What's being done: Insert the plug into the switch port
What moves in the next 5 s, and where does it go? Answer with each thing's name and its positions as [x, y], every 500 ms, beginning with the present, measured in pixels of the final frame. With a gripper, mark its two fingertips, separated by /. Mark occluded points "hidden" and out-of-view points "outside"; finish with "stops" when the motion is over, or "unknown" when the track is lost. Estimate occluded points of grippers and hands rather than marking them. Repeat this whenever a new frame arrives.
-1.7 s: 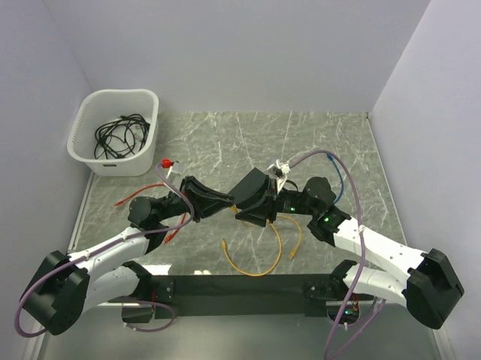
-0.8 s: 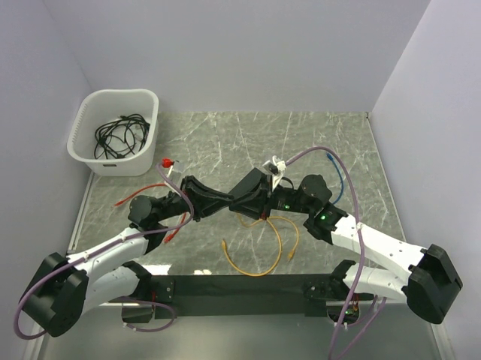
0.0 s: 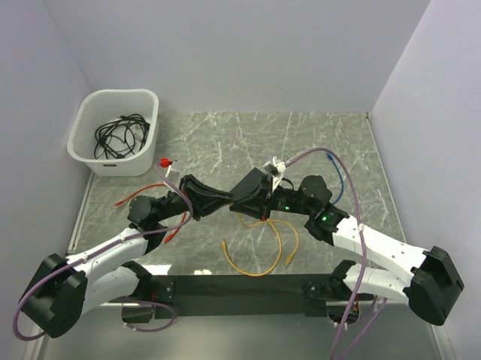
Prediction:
black network switch: [250, 190] [250, 190] [250, 190] [250, 190] [245, 186] [236, 185] [234, 187] stops
yellow cable: [259, 250] [259, 250] [259, 250] [259, 250] [254, 247] [225, 245] [220, 245] [221, 246] [222, 247] stops
yellow cable: [271, 229] [279, 230] [298, 235] [304, 245] [295, 240] [284, 238] stops
blue cable: [319, 192] [319, 192] [319, 192] [319, 192] [316, 191] [303, 199] [303, 204] stops
robot's left gripper: [232, 196]/[232, 197] [225, 179]/[228, 194] [219, 173]/[227, 181] [225, 161]/[235, 162] [236, 171]/[244, 170] [237, 174]/[245, 175] [234, 177]/[241, 179] [233, 178]/[240, 180] [232, 179]/[237, 180] stops
robot's right gripper: [230, 205]/[230, 205] [233, 205]/[233, 205] [257, 197]/[257, 197] [273, 207]/[274, 207] [260, 204]/[261, 203] [244, 208]/[245, 208] stops

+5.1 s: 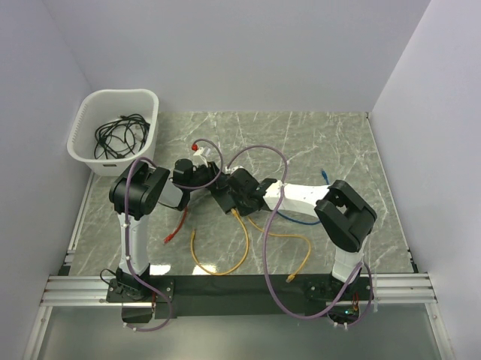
yellow cable: [283, 241] [283, 241] [283, 241] [281, 239] [279, 235] [277, 231] [275, 229] stops
robot's left gripper: [231, 180]/[234, 180] [231, 180]/[234, 180] [231, 180]/[233, 180] [230, 179]/[232, 179] [228, 177]/[231, 178] [223, 175]/[231, 176] [220, 173]/[229, 173] [204, 155]/[216, 154] [152, 177]/[172, 168] [127, 205]/[146, 190] [136, 186]/[155, 171]
robot's right gripper: [242, 211]/[243, 210] [242, 210]/[243, 210] [242, 210]/[243, 209] [241, 208]/[242, 207] [240, 206]/[240, 205] [236, 202]/[238, 201] [231, 194]/[238, 191] [215, 198]/[223, 193] [175, 207]/[185, 199] [165, 222]/[173, 213] [184, 216]/[194, 208]

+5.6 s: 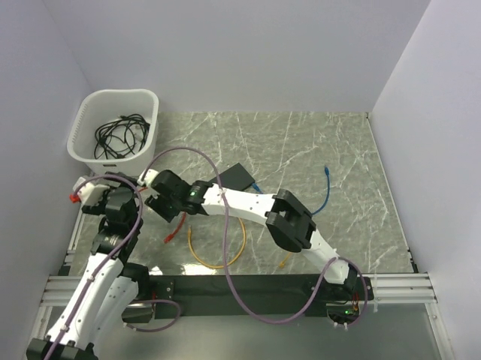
red cable: [162, 204] [162, 204] [162, 204] [162, 204] [162, 204] [164, 206] [181, 198] [225, 200] [254, 214] [263, 218] [263, 218]
robot's left gripper: [108, 193]/[122, 173] [133, 195]/[151, 179] [135, 189]/[151, 175] [138, 190]/[153, 177] [138, 191]/[153, 177] [138, 191]/[153, 178] [136, 192]/[151, 178] [139, 190]/[154, 176] [144, 191]/[158, 178] [152, 194]/[166, 183] [162, 193]/[177, 184]
robot's right gripper: [164, 213]/[172, 202] [192, 204]/[202, 196] [171, 190]/[182, 183] [173, 193]/[184, 186] [177, 195]/[182, 192] [179, 194]/[179, 194] [198, 181]/[198, 181] [245, 191]/[245, 191] [280, 209]/[282, 209] [262, 209]/[284, 203] [234, 206]/[254, 195]

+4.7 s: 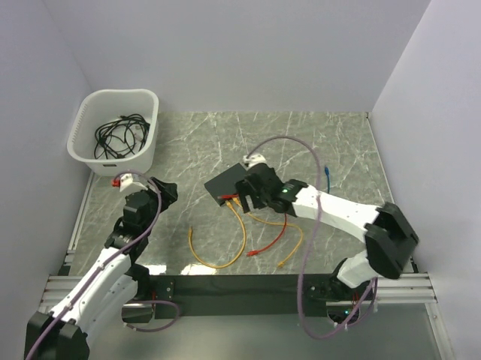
red cable: [263, 218] [263, 218] [263, 218] [258, 222] [250, 231] [241, 241] [241, 256] [240, 262] [243, 261] [248, 249] [253, 231]
robot's left gripper: [159, 194]/[174, 184] [161, 193]/[177, 184] [161, 192]/[176, 184] [159, 192]/[175, 183] [159, 192]/[174, 184] [173, 187]/[186, 183] [199, 187]/[206, 192] [205, 194]/[209, 199] [215, 200]/[216, 201] [210, 188]/[211, 188] [206, 183]/[207, 183]
robot's right gripper: [246, 203]/[267, 194] [230, 202]/[247, 192] [228, 200]/[237, 193] [222, 196]/[233, 187] [224, 193]/[226, 191] [225, 198]/[225, 198] [213, 208]/[213, 207] [208, 213]/[209, 212] [210, 213]/[210, 213] [216, 203]/[229, 188] [215, 199]/[224, 190]

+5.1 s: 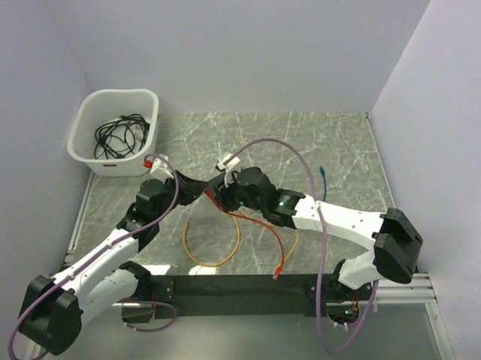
red cable: [254, 228] [254, 228] [254, 228] [254, 228] [256, 229] [268, 231] [282, 238] [284, 238] [279, 229] [277, 219] [277, 213]
robot's left gripper: [206, 183]/[207, 183] [206, 184]/[207, 183] [206, 184]/[207, 183] [206, 184]/[207, 184] [205, 185]/[206, 184] [198, 186]/[210, 182] [186, 180]/[204, 176] [193, 158]/[210, 155] [214, 165]/[225, 163] [225, 166]/[235, 166] [226, 171]/[236, 171]
robot's right gripper: [214, 198]/[222, 190] [208, 197]/[215, 190] [206, 194]/[211, 191] [206, 196]/[209, 193] [207, 195]/[209, 194] [228, 196]/[230, 195] [261, 187]/[264, 186] [254, 205]/[256, 205] [246, 204]/[248, 203] [245, 202]/[247, 202] [244, 201]/[246, 200]

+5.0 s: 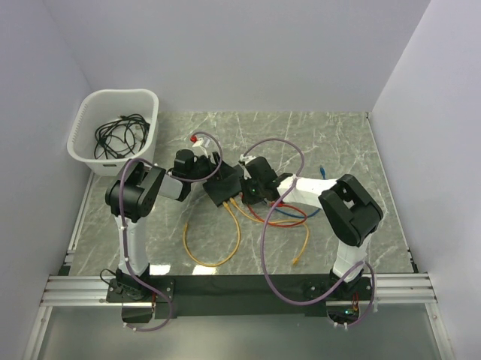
black network switch: [228, 185] [228, 185] [229, 185] [229, 185] [233, 191] [236, 197] [238, 200] [237, 199] [236, 198] stops
yellow cable: [216, 241] [219, 241] [219, 241] [219, 241] [220, 247] [223, 253] stops
yellow cable: [279, 227] [279, 227] [278, 227] [278, 227] [281, 235] [284, 243] [286, 245] [285, 244] stops
red cable: [277, 213] [277, 212] [274, 211] [274, 210] [279, 216] [285, 223] [287, 225] [287, 224] [287, 221] [287, 218] [287, 216]
blue cable: [298, 200] [299, 199] [299, 199] [299, 199] [300, 203] [302, 208] stops
robot's left gripper: [226, 171]/[236, 171] [227, 172]/[235, 172] [227, 171]/[236, 172] [229, 172]/[236, 174] [229, 175]/[236, 177] [238, 186]/[245, 188] [238, 186]/[244, 189] [238, 184]/[244, 187] [237, 180]/[243, 183] [237, 179]/[245, 182] [236, 185]/[243, 188]
robot's right gripper: [244, 201]/[246, 200] [247, 199]/[248, 198] [244, 199]/[246, 198] [245, 199]/[246, 198] [245, 201]/[247, 200] [253, 214]/[255, 213] [253, 214]/[255, 213] [252, 210]/[253, 209] [251, 205]/[253, 204] [250, 204]/[252, 203] [233, 195]/[244, 189]

